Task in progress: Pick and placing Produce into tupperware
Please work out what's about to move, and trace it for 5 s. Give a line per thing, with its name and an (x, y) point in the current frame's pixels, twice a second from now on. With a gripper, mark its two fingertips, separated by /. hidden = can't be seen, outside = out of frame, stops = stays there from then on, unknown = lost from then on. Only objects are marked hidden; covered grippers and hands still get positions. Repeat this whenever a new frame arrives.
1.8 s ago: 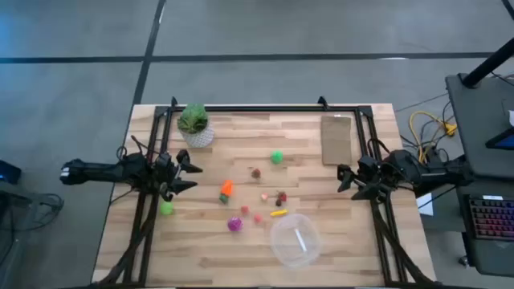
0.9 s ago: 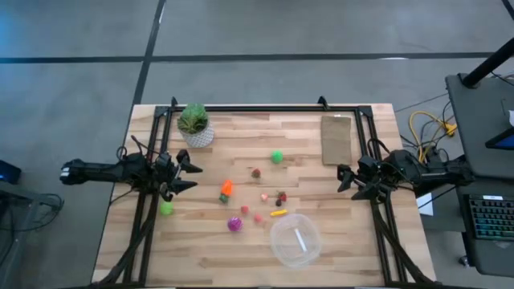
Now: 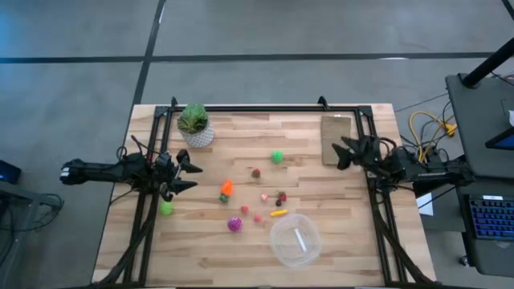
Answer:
robot's left gripper: (202, 172)/(198, 184) (201, 170)/(196, 182) (191, 163)/(185, 175) (197, 163)/(192, 174) (207, 180)/(205, 189) stops
robot's right gripper: (340, 138)/(332, 144) (347, 128)/(341, 130) (332, 120)/(336, 116) (307, 146)/(315, 136) (289, 152)/(294, 140) (287, 158)/(294, 149) (282, 165)/(285, 154) (275, 166)/(277, 150) stops

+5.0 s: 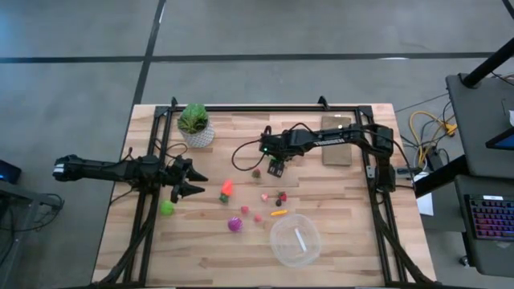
green ball-shaped fruit: (276, 157) hidden hidden hidden hidden (305, 227) (305, 227) (306, 227) stops
robot's right gripper: (275, 163)/(279, 153) (283, 165)/(288, 155) (294, 208)/(301, 198) (297, 228)/(305, 219) (294, 233)/(306, 220) (282, 212)/(287, 194) (278, 217)/(279, 199) (273, 217)/(274, 205) (276, 218)/(277, 208) stops

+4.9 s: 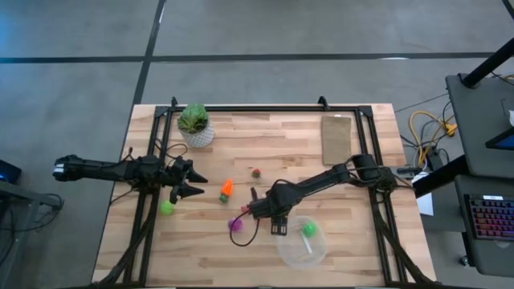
robot's right gripper: (279, 218)/(279, 210) (279, 215)/(279, 212) (278, 214)/(278, 212) (286, 220)/(286, 218) (305, 248)/(309, 244) (291, 205)/(299, 198) (280, 200)/(290, 193) (277, 196)/(286, 192) (278, 197)/(288, 194) stops

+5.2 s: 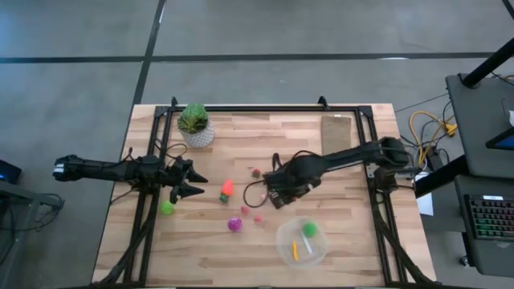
red strawberry: (292, 197) hidden hidden (316, 249) stops
robot's right gripper: (289, 201)/(295, 197) (310, 246)/(318, 241) (311, 250)/(322, 244) (288, 199)/(301, 193) (255, 166)/(266, 165) (253, 170)/(264, 167) (252, 174)/(263, 170) (250, 175)/(260, 171) (252, 173)/(261, 170) stops

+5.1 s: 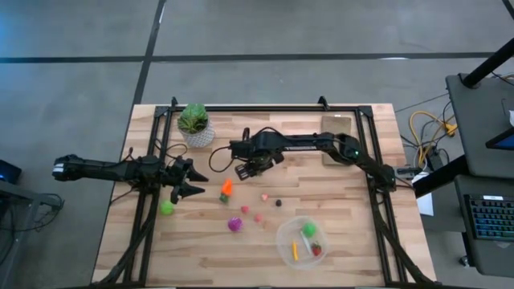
red strawberry: (258, 171) hidden hidden hidden hidden hidden (292, 229) stops
robot's right gripper: (254, 174)/(260, 170) (272, 182)/(279, 178) (295, 222)/(301, 216) (296, 232)/(302, 228) (292, 233)/(302, 227) (283, 212)/(296, 206) (275, 205)/(285, 199) (275, 204)/(282, 201) stops

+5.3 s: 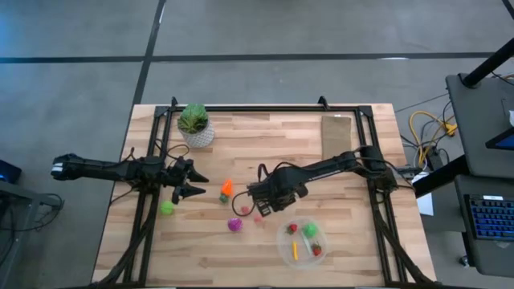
robot's right gripper: (279, 208)/(283, 206) (299, 234)/(304, 232) (299, 228)/(304, 226) (294, 229)/(304, 225) (274, 198)/(283, 194) (267, 198)/(275, 191) (262, 199)/(269, 192) (263, 199)/(268, 193) (262, 199)/(266, 194) (273, 204)/(277, 200) (301, 246)/(306, 243)

